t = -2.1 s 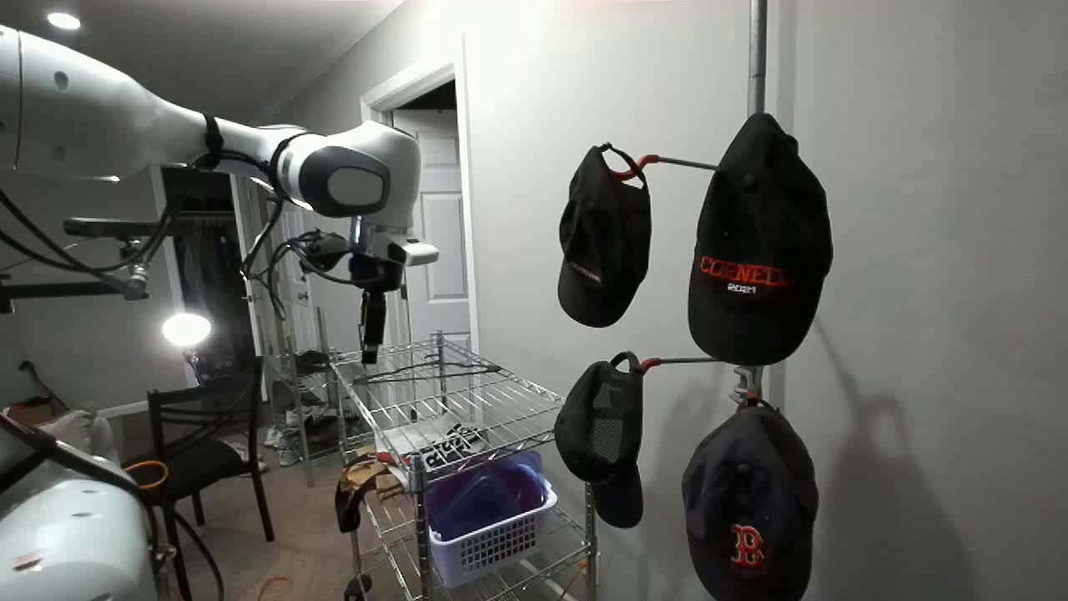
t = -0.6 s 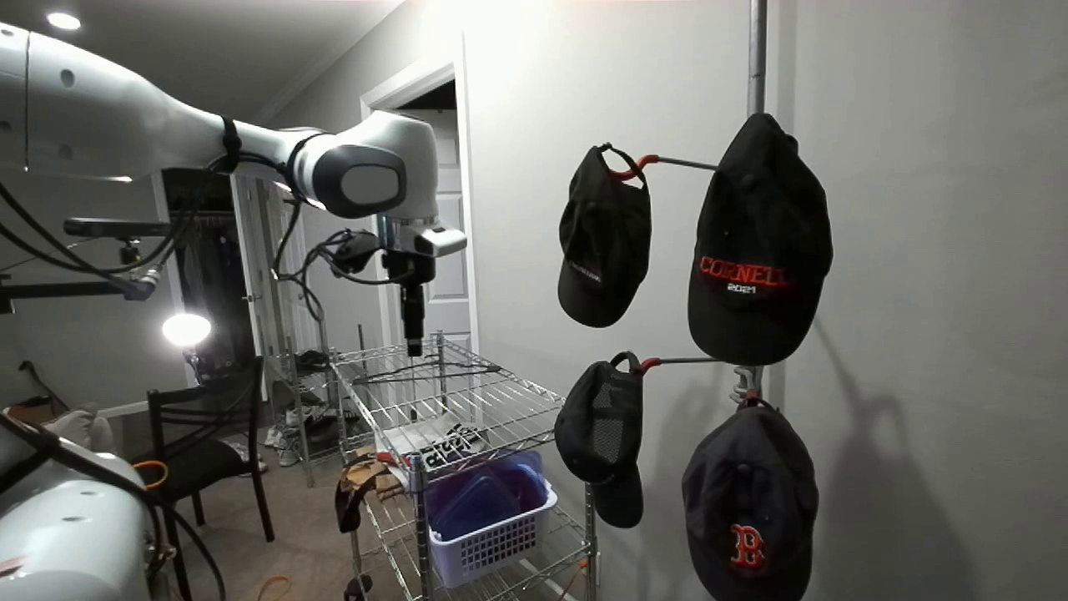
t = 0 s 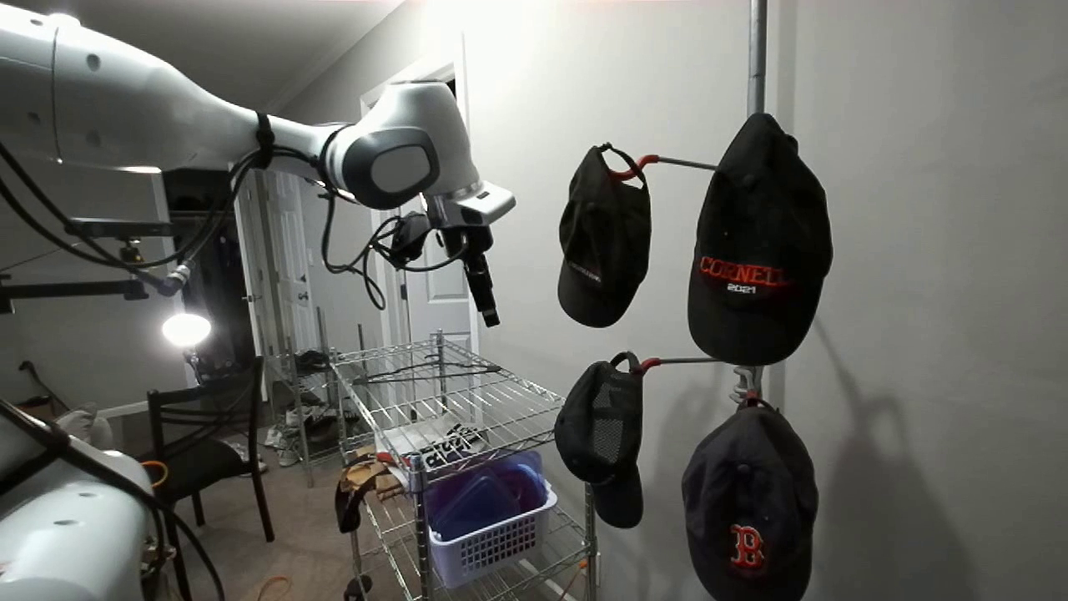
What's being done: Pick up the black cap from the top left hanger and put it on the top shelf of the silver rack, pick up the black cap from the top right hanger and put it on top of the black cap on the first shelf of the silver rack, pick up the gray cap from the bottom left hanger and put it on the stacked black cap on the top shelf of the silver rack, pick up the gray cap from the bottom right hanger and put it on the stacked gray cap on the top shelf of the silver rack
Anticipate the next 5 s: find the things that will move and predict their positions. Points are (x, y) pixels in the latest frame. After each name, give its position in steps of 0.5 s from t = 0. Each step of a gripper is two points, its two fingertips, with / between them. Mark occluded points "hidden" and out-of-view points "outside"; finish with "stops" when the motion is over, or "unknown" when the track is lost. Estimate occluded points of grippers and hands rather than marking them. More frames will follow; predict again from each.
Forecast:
black cap with white logo: (604, 237) (604, 237) (604, 237) (604, 237) (604, 237) (604, 237) (605, 235) (608, 234) (595, 214) (562, 178) (499, 201)
gripper: (492, 325)/(488, 298) (556, 288)/(540, 263) (594, 220)/(566, 201) (575, 150)/(542, 136) (587, 166)/(553, 153) (597, 183)/(568, 172) (593, 186)/(580, 181) (590, 185)/(589, 185) (578, 143)/(577, 143) (542, 116)/(541, 116) (468, 128)/(467, 128)

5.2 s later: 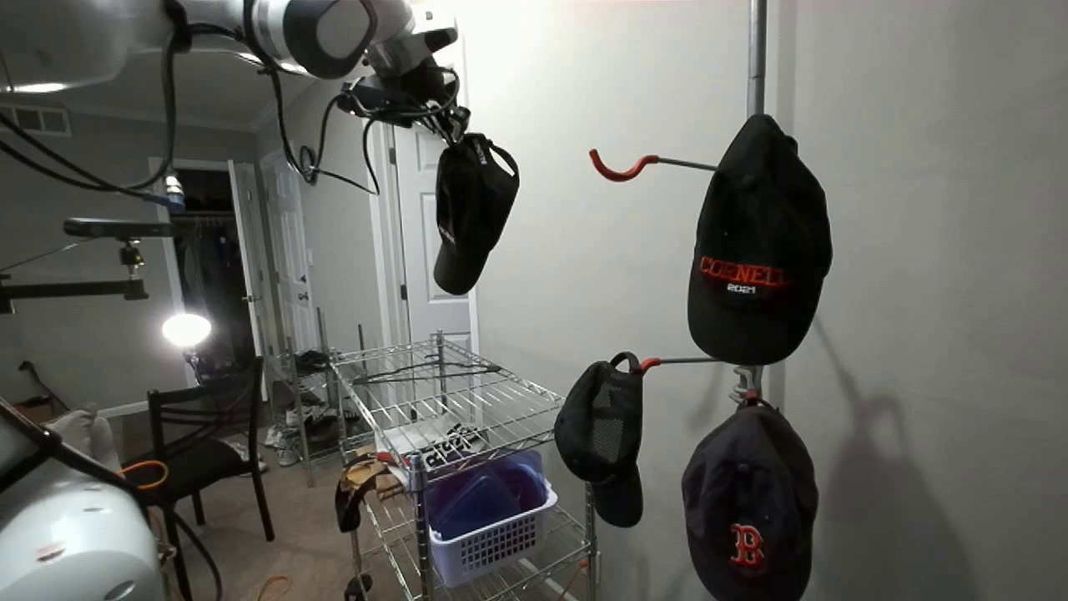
black cap with white logo: (474, 210) (483, 280) (480, 339) (465, 370) (464, 385) (473, 400) (479, 409) stops
gripper: (462, 151)/(461, 151) (481, 238)/(480, 238) (477, 286)/(476, 286) (455, 320)/(455, 320) (453, 341)/(453, 341) (461, 340)/(460, 339) (472, 330)/(459, 328) (477, 319)/(453, 315) (471, 298)/(445, 292) (505, 295)/(485, 282) (553, 316)/(539, 292)

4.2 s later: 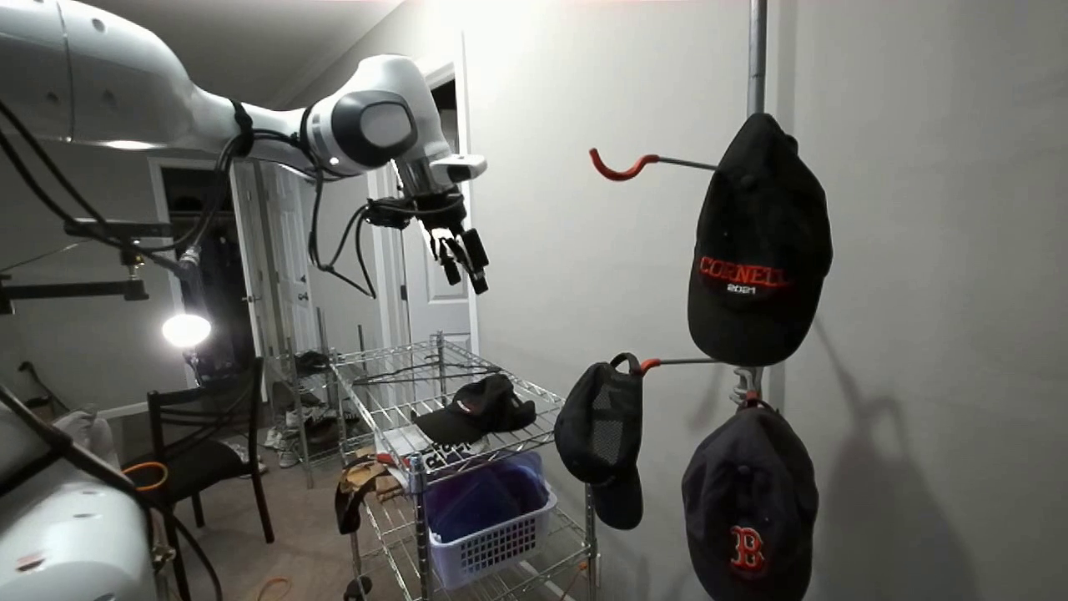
black Cornell cap: (759, 247) (759, 247) (759, 247) (759, 247) (759, 247) (759, 247) (759, 247) (761, 247) (767, 239) (772, 217) (753, 159)
gripper: (481, 292)/(458, 284) (522, 303)/(504, 285) (579, 312)/(564, 286) (651, 260)/(625, 238) (715, 177)/(678, 171) (743, 147)/(701, 151) (763, 157)/(719, 162) (764, 164)/(736, 168) (754, 172)/(749, 172) (750, 147)/(749, 147) (723, 67)/(722, 68)

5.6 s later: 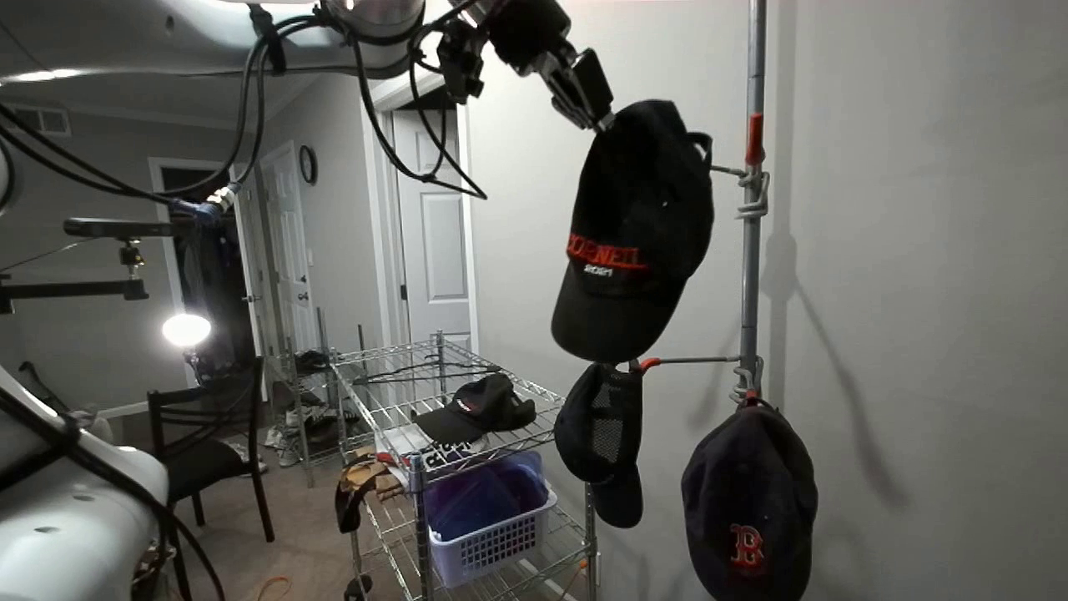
black Cornell cap: (634, 230) (545, 274) (462, 315) (431, 337) (432, 356) (457, 366) (459, 379) (462, 391) stops
gripper: (623, 148)/(622, 149) (521, 224)/(521, 224) (464, 253)/(464, 253) (430, 281)/(429, 281) (432, 308)/(432, 308) (456, 314)/(456, 314) (468, 329)/(465, 330) (467, 325)/(456, 327) (482, 309)/(465, 310) (503, 317)/(483, 314) (522, 354)/(502, 344)

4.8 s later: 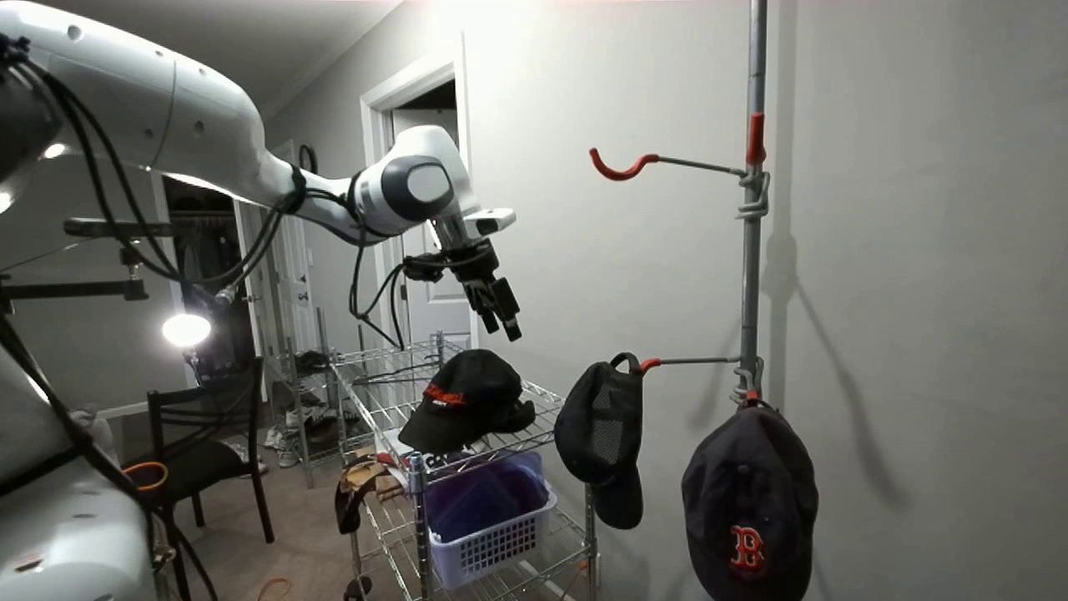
dark gray mesh cap: (602, 437) (602, 437) (602, 437) (602, 437) (602, 437) (602, 437) (601, 434) (598, 431) (586, 397) (541, 359) (482, 342)
gripper: (516, 338)/(496, 332) (531, 368)/(508, 356) (554, 388)/(523, 375) (568, 404)/(535, 387) (583, 402)/(551, 384) (591, 401)/(564, 386) (589, 401)/(577, 394) (583, 395)/(583, 394) (577, 357)/(576, 356) (525, 312)/(524, 311) (469, 301)/(468, 300)

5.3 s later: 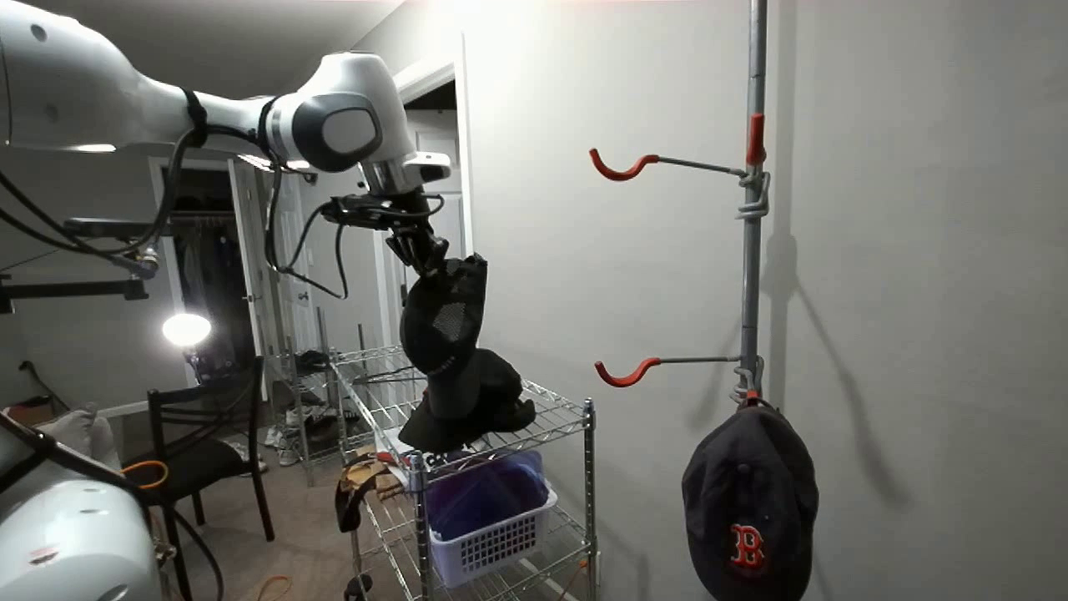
dark gray mesh cap: (444, 332) (434, 333) (441, 357) (453, 361) (457, 384) (457, 397) stops
gripper: (433, 288)/(432, 288) (426, 281)/(426, 281) (442, 311)/(442, 311) (459, 315)/(459, 315) (468, 311)/(459, 309) (475, 300)/(453, 295) (499, 298)/(474, 290) (516, 311)/(495, 297) (543, 363)/(526, 339) (601, 423)/(582, 387) (671, 477)/(642, 434)

